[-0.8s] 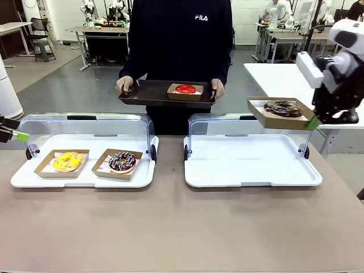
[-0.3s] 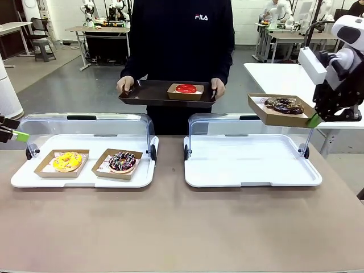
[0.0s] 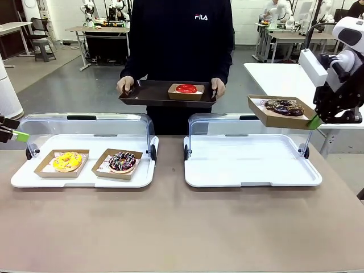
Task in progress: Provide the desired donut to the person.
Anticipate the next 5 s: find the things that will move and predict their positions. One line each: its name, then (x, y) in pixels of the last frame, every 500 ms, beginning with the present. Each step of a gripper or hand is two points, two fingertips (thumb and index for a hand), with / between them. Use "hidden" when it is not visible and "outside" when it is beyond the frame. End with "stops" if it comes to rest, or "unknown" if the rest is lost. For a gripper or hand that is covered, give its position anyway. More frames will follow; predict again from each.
chocolate donut in cardboard box: (283, 111) (283, 112) (283, 112) (283, 112) (262, 101) (187, 82) (153, 83) (147, 94) (146, 100) (146, 104) (146, 104)
red donut in cardboard box: (187, 92) (188, 88) (192, 103) stops
dark brown serving tray: (169, 94) (169, 92) (170, 106) stops
hand on the left: (127, 90)/(121, 93) (123, 87)/(118, 92) (116, 101)/(111, 107) stops
hand on the right: (214, 89)/(217, 97) (218, 86)/(221, 94) (226, 100)/(229, 107) stops
robot's right gripper: (311, 126)/(311, 127) (310, 127)/(310, 127) (310, 127)/(310, 127) (310, 127)/(310, 127) (282, 114)/(283, 114) (183, 85)/(183, 85) (161, 94)/(161, 94) (159, 108)/(159, 108) (158, 108)/(158, 108) (157, 106)/(157, 113) (158, 97)/(157, 113)

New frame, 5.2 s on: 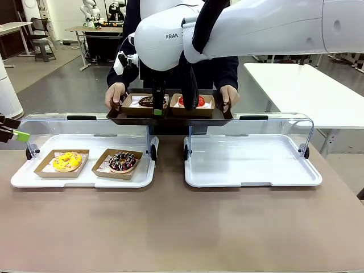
chocolate donut in cardboard box: (146, 104) (146, 104) (146, 103) (146, 103) (146, 102) (148, 93) (159, 84) (206, 78) (245, 81) (278, 89) (305, 97)
red donut in cardboard box: (192, 104) (192, 104) (193, 103) (193, 102) (193, 101) (193, 92) (198, 82) (229, 73) hidden hidden hidden
dark brown serving tray: (170, 107) (170, 107) (171, 106) (171, 106) (171, 104) (171, 96) (180, 87) (218, 79) (250, 81) (278, 90) (301, 98)
hand on the left: (115, 102)/(110, 107) (115, 102)/(110, 107) (116, 101)/(111, 107) (116, 101)/(111, 107) (117, 100)/(111, 106) (120, 92)/(114, 97) (134, 84)/(129, 89) (190, 84)/(188, 89) (238, 87)/(238, 93) (281, 92)/(282, 98) (316, 98)/(318, 105)
hand on the right: (226, 101)/(229, 108) (226, 101)/(229, 107) (226, 99)/(230, 106) (226, 98)/(230, 105) (226, 96)/(230, 103) (224, 87)/(228, 95) (224, 76)/(229, 84) (235, 66)/(243, 71) outside outside outside
robot's right gripper: (159, 95)/(157, 114) (160, 93)/(158, 112) (159, 94)/(157, 113) (159, 94)/(157, 113) (195, 73)/(192, 94) (266, 98)/(262, 119) (285, 97)/(282, 117) (303, 93)/(299, 111) (308, 92)/(302, 110) stops

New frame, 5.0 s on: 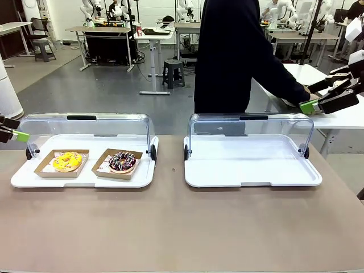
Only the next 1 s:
hand on the left: (316, 98)/(318, 105) (323, 112)/(318, 117) (317, 106)/(314, 114)

